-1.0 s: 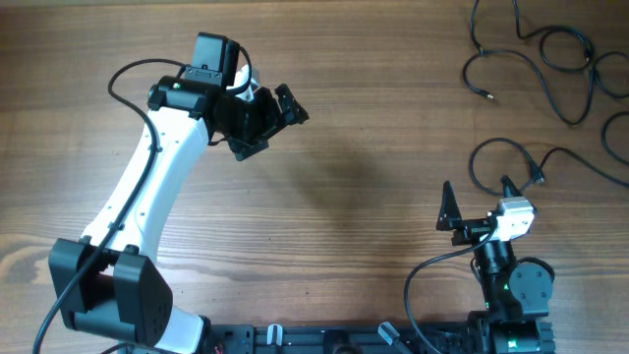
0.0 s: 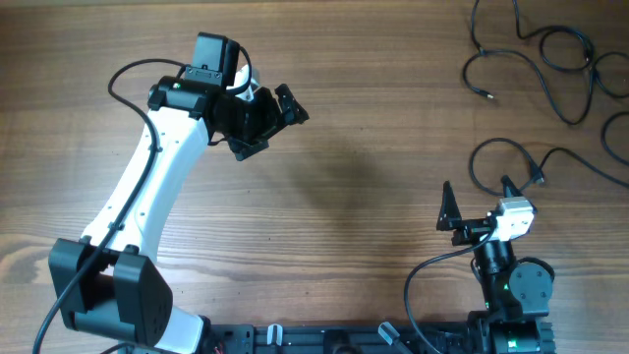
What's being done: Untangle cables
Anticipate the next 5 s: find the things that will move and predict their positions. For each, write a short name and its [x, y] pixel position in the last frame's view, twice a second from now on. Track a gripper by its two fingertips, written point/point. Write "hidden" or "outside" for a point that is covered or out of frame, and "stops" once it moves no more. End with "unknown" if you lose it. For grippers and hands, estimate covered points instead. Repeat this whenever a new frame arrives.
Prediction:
robot's left gripper: [269, 143]/[306, 117] [269, 143]/[306, 117] [256, 157]/[296, 132] [217, 169]/[265, 168] [189, 203]/[238, 203] [178, 188]/[226, 189] [186, 189]/[235, 196] [164, 188]/[216, 187] stops

